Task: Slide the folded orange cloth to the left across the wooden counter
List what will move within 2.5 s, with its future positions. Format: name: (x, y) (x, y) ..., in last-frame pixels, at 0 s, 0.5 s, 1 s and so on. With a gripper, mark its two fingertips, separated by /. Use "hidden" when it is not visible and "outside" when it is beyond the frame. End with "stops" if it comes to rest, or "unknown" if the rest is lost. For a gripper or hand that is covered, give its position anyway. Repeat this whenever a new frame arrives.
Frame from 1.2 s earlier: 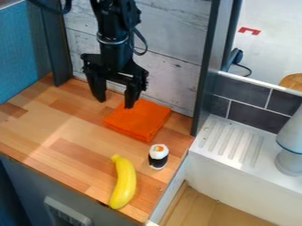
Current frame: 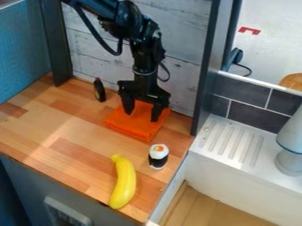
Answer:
folded orange cloth: (137, 119) (129, 119) (108, 119) (82, 120) (58, 123) (39, 125)
black robot gripper: (129, 115)/(154, 122) (118, 121)/(143, 127) (97, 123)/(123, 128) (71, 126)/(98, 129) (46, 129)/(74, 131) (26, 132)/(55, 132)

